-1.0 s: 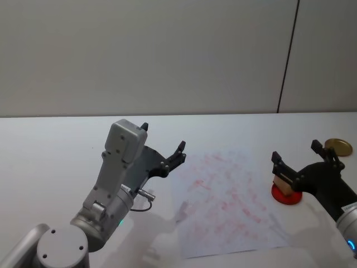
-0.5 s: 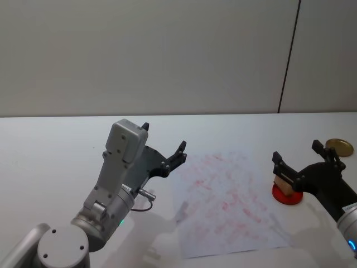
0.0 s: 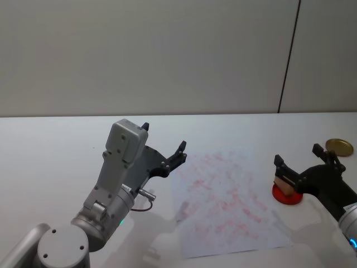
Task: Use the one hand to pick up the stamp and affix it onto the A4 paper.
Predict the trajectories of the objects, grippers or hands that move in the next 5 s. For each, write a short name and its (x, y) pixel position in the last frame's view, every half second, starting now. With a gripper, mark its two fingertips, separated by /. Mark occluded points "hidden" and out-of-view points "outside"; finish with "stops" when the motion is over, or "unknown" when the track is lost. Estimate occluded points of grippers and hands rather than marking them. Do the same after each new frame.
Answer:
wooden stamp block: (284, 183) (284, 183) (284, 183) (284, 183) (284, 182) (277, 181) (265, 181) (254, 180) (246, 192) (244, 205) (244, 208)
right gripper: (277, 156)/(316, 145) (277, 168)/(312, 157) (276, 180)/(309, 168) (277, 185)/(303, 175) (280, 182)/(295, 176) (275, 181)/(285, 177) (264, 181)/(274, 176) (253, 181)/(262, 176) (245, 194)/(254, 187) (243, 207)/(252, 200) (243, 210)/(252, 203)

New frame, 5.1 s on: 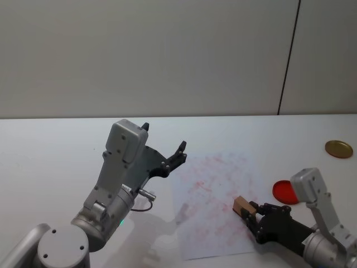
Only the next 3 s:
wooden stamp block: (244, 208) (260, 192) (276, 176) (289, 171) (294, 180) (294, 185) (295, 186)
right gripper: (243, 210)/(252, 204) (259, 194)/(268, 188) (274, 178)/(284, 172) (287, 173)/(297, 168) (292, 182)/(302, 178) (290, 188)/(304, 182) (287, 192)/(307, 183)

